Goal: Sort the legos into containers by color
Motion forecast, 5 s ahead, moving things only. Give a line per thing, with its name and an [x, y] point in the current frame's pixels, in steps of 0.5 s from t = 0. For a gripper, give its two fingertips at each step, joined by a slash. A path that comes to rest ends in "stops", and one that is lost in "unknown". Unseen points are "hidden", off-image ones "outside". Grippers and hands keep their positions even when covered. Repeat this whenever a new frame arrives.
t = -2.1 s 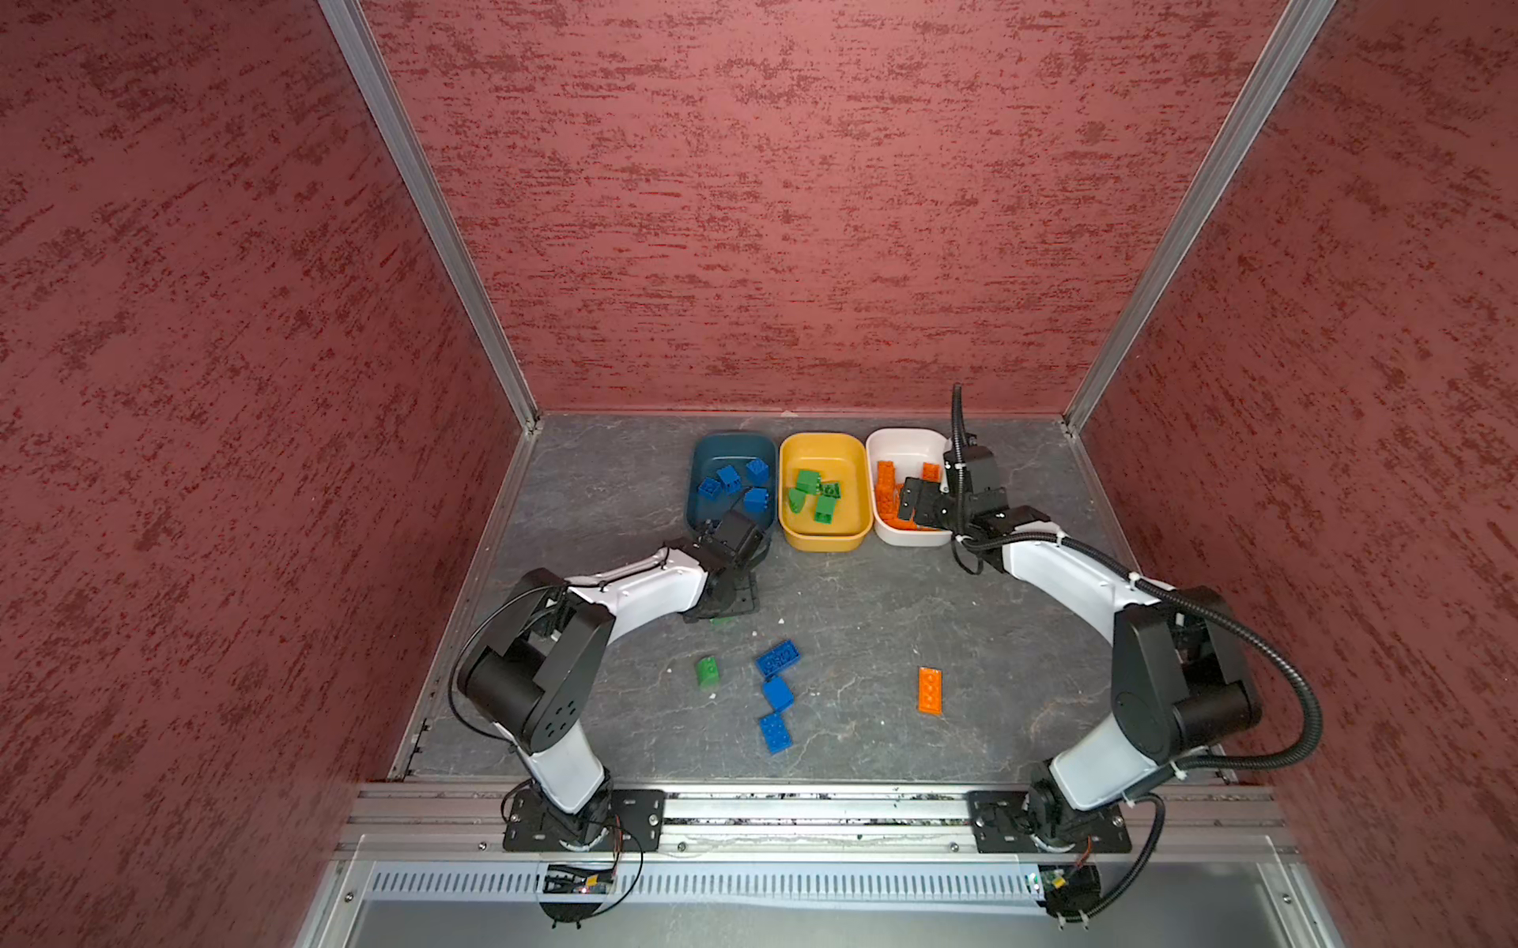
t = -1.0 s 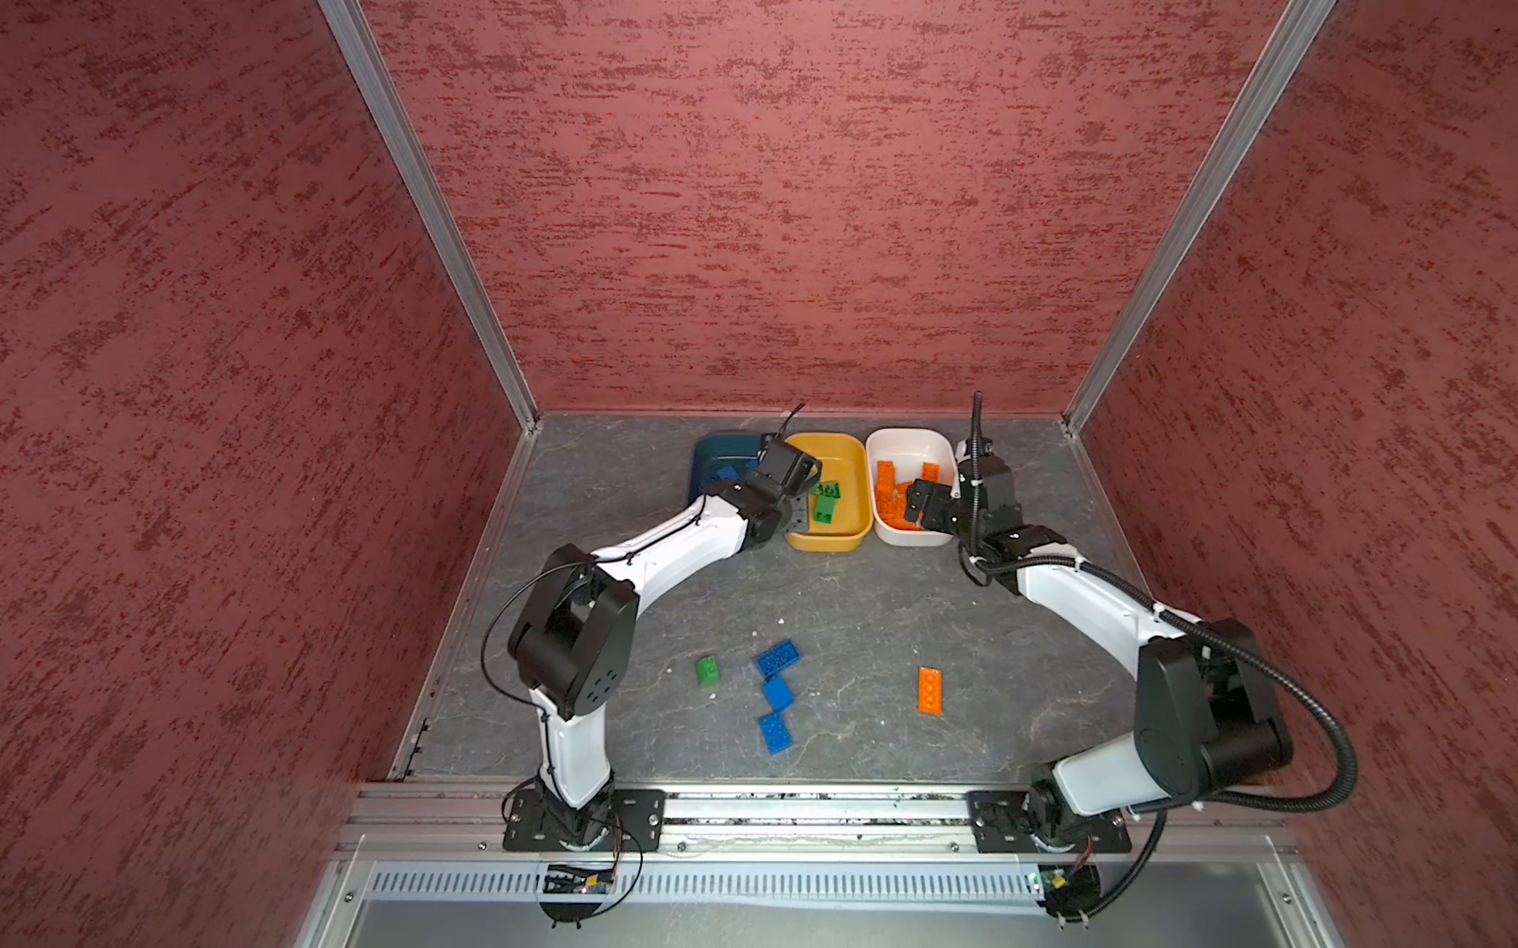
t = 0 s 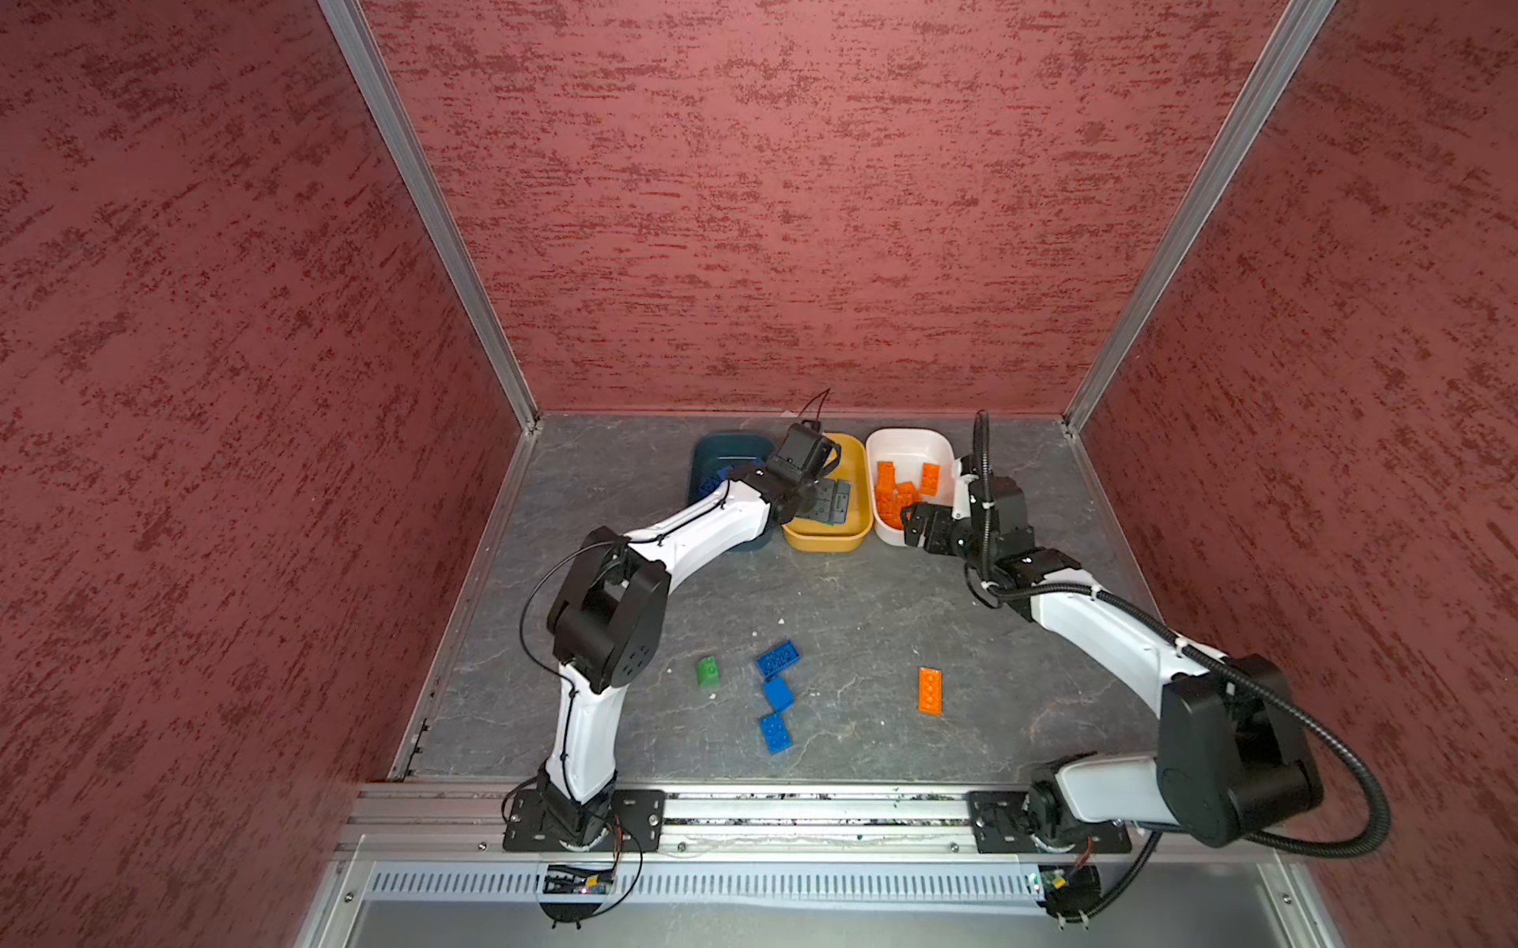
long blue lego brick: [778, 656] [778, 656] [778, 656] [776, 655] [757, 620] [736, 542] [731, 498] hidden [723, 507] stops
robot's left gripper: [790, 490]/[842, 500] [757, 574]/[801, 605] [758, 618]/[792, 646] [775, 645]/[796, 667] [758, 616]/[772, 627] [730, 503]/[746, 506] [712, 471]/[758, 472] [729, 530]/[783, 552] [758, 639]/[801, 684] [757, 681]/[788, 719] [765, 678]/[783, 697]
robot's right gripper: [900, 513]/[951, 519] [849, 579]/[888, 549] [853, 577]/[892, 543] [856, 573]/[897, 540] [859, 566]/[901, 535] [883, 537]/[937, 524] [894, 542]/[950, 530] [878, 556]/[928, 537] stops

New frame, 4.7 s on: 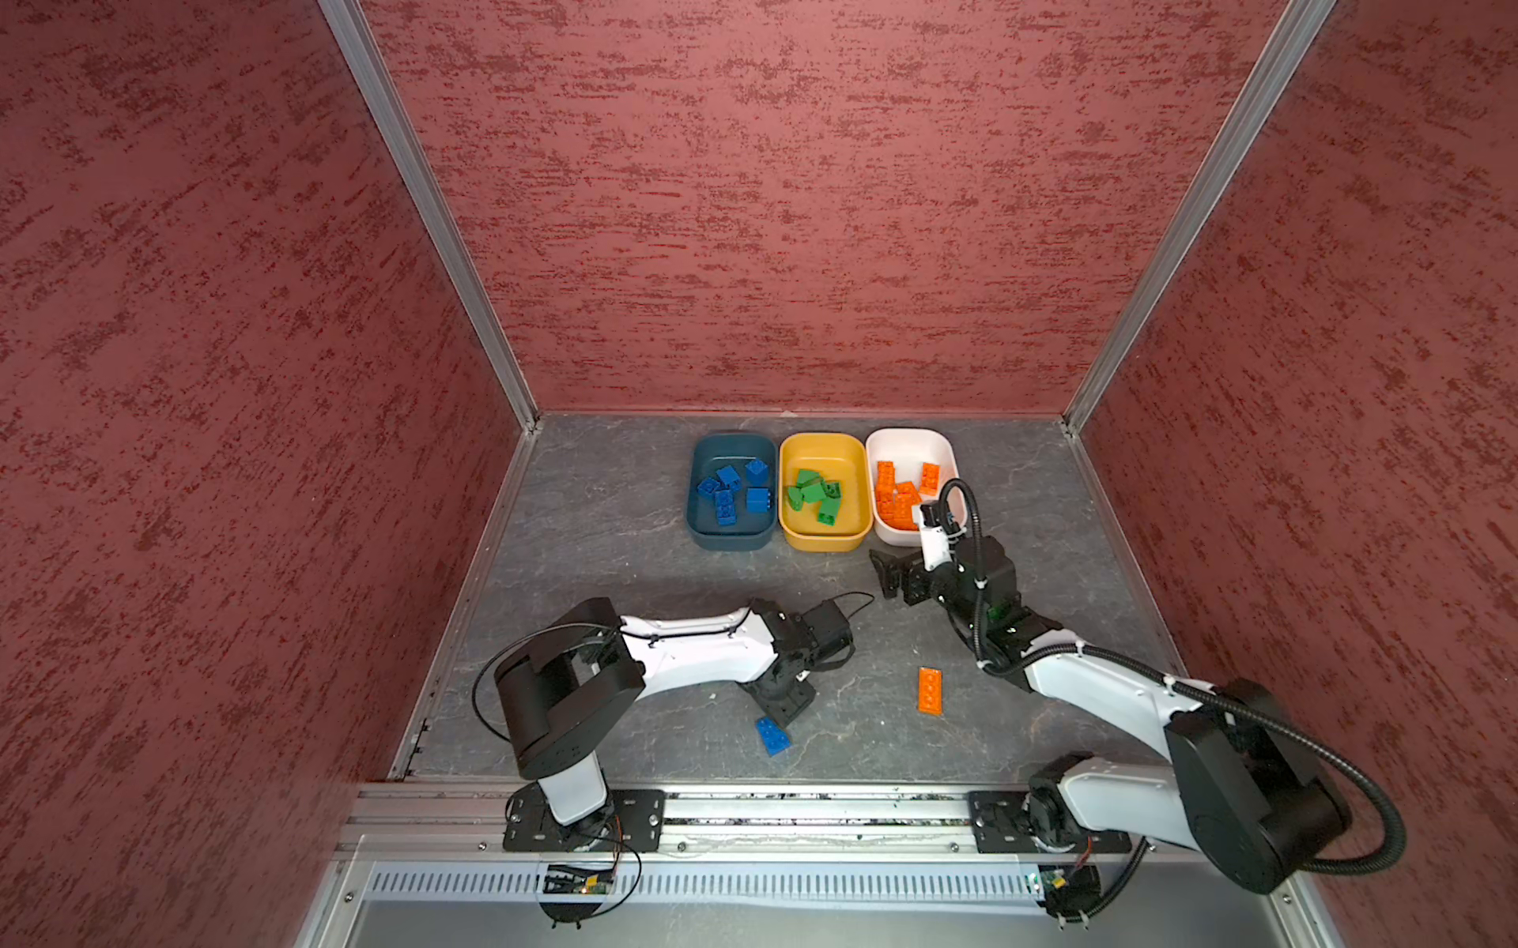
orange lego brick: [930, 690] [930, 690] [930, 690] [930, 690] [930, 690] hidden hidden [925, 512] stops
robot's left gripper: [762, 684]/[786, 713] [757, 635]/[778, 650] [719, 499]/[743, 498] [718, 493]/[759, 487] [721, 487]/[775, 477] [720, 490]/[774, 480] [722, 490]/[776, 480] [696, 518]/[754, 507] [679, 614]/[740, 605] [684, 669]/[728, 660] [696, 681]/[720, 676]
robot's right gripper: [871, 552]/[921, 535] [873, 551]/[923, 537] [880, 566]/[931, 575] [903, 644]/[961, 657] [909, 688]/[952, 696] [923, 687]/[942, 689] [927, 540]/[944, 545] [917, 483]/[934, 486] [905, 471]/[950, 480] [910, 455]/[962, 468] [910, 458]/[962, 471]

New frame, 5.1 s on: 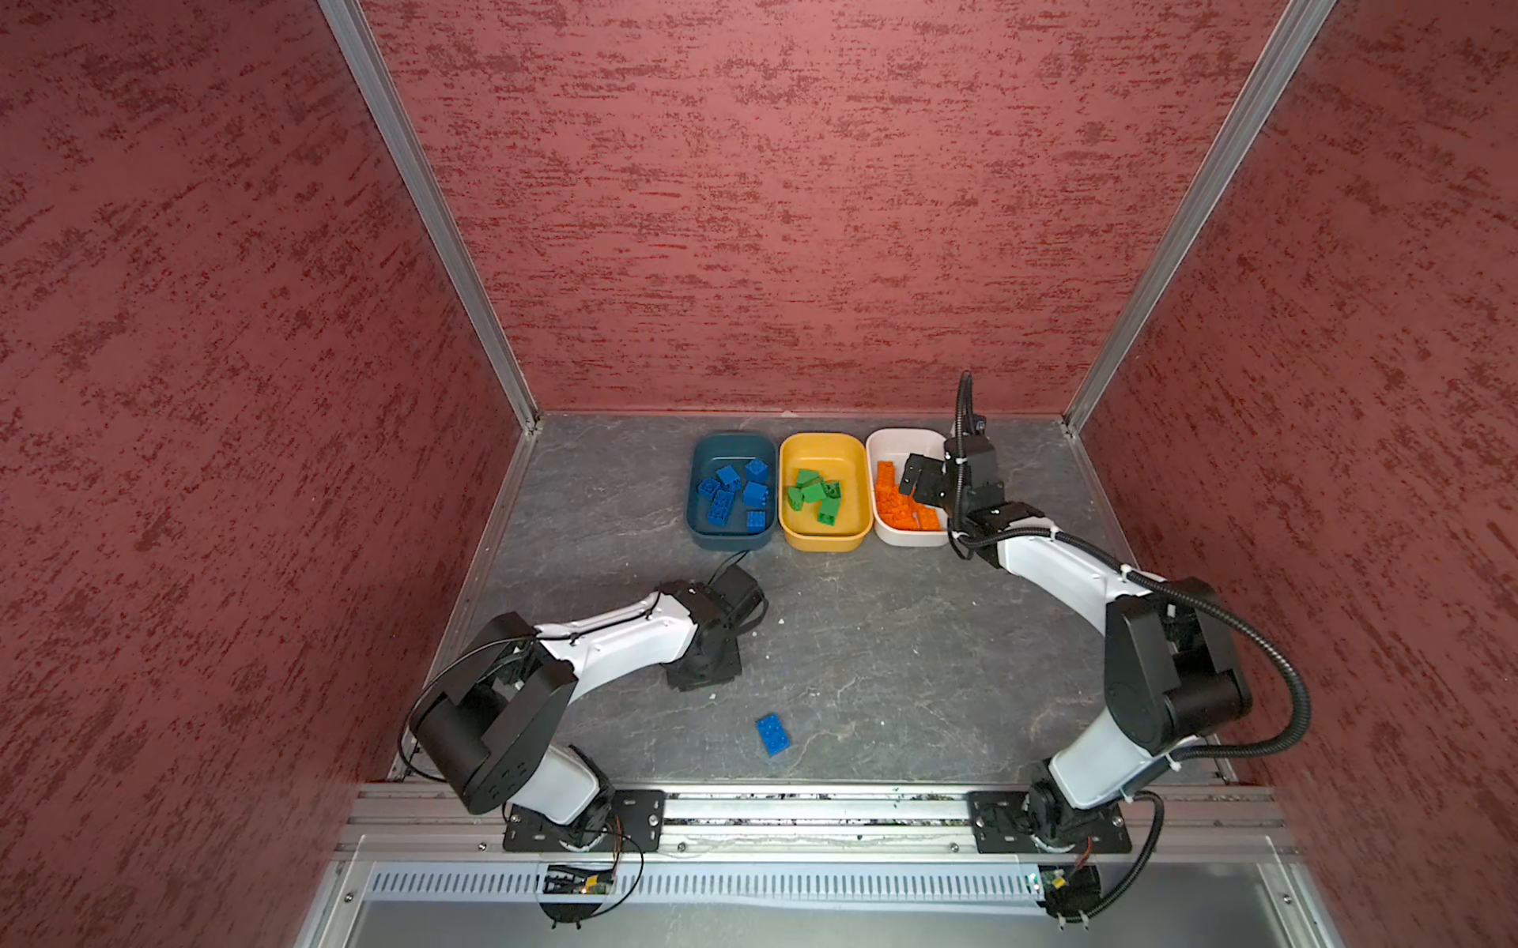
robot's left gripper: [699, 680]/[719, 676] [749, 624]/[766, 623] [822, 505]/[839, 506] [812, 491]/[848, 493] [798, 502]/[853, 512] [768, 572]/[819, 600] [781, 646]/[817, 700] [770, 695]/[797, 757] [761, 711]/[783, 764] [768, 711]/[781, 740] [746, 569]/[772, 582]
robot's right gripper: [911, 462]/[964, 475] [933, 471]/[987, 487] [944, 477]/[1001, 494] [954, 475]/[1013, 489] [921, 488]/[976, 492] [879, 534]/[926, 529] [901, 551]/[951, 555] [912, 559]/[963, 566] [913, 558]/[965, 566] [912, 561]/[964, 569] [893, 564]/[942, 569]

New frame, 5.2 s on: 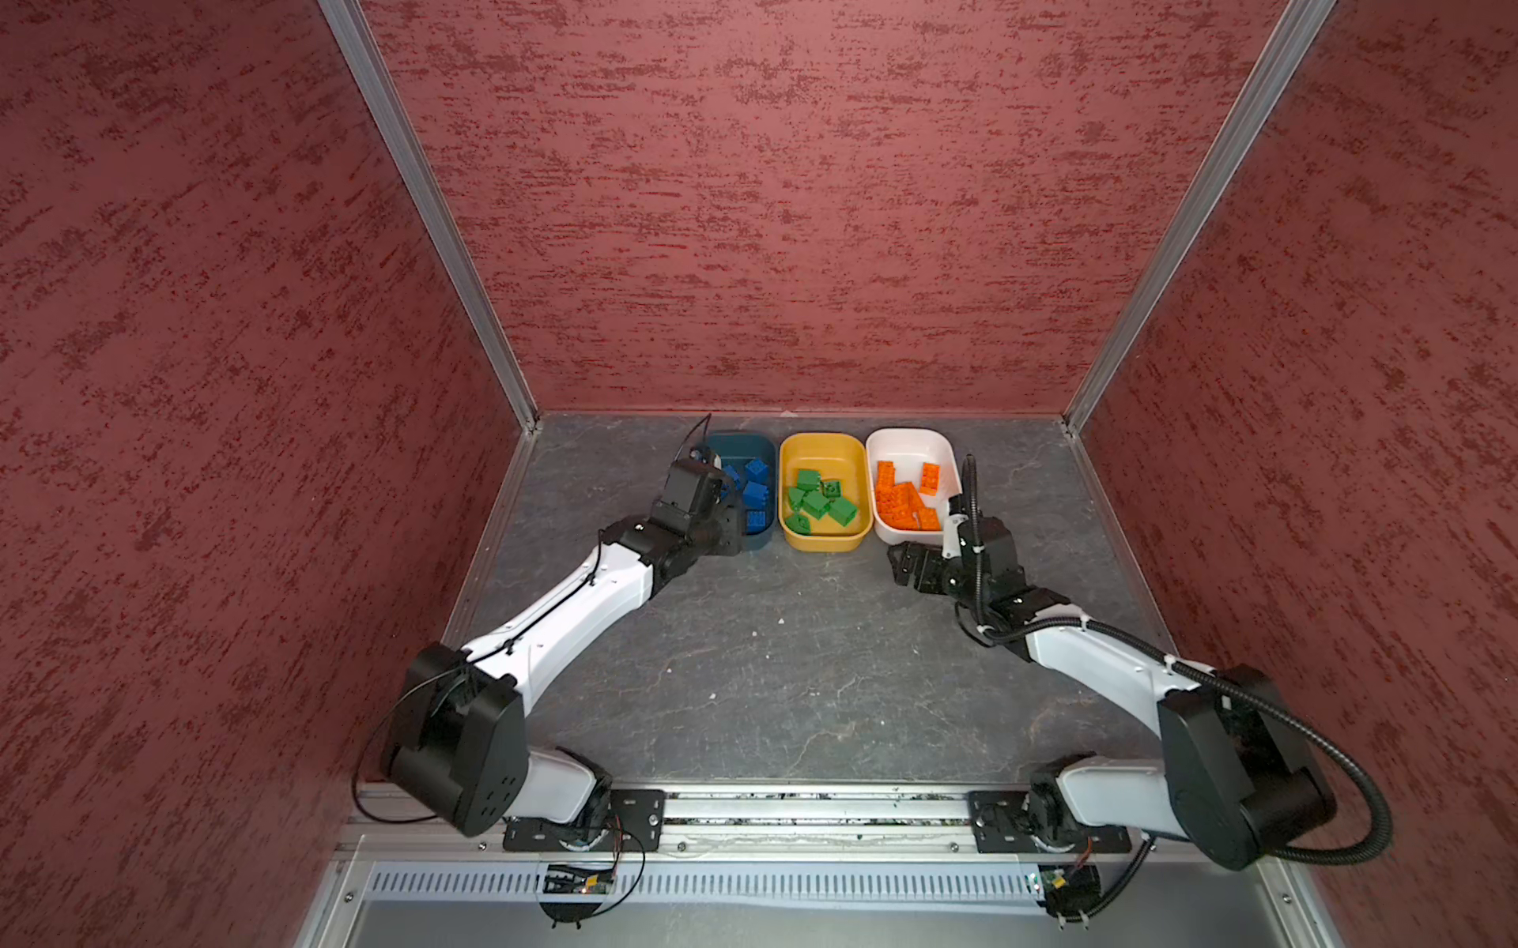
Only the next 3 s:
robot's left gripper: [712, 522]/[740, 522] [721, 469]/[745, 462] [707, 454]/[750, 442] [677, 480]/[737, 472] [560, 547]/[618, 529] [580, 545]/[635, 535] [582, 534]/[637, 526]
robot's right gripper: [890, 550]/[939, 556] [890, 531]/[939, 539] [896, 527]/[945, 535] [929, 513]/[983, 523] [1006, 510]/[1064, 531] [1003, 524]/[1061, 538] [990, 532]/[1046, 541]

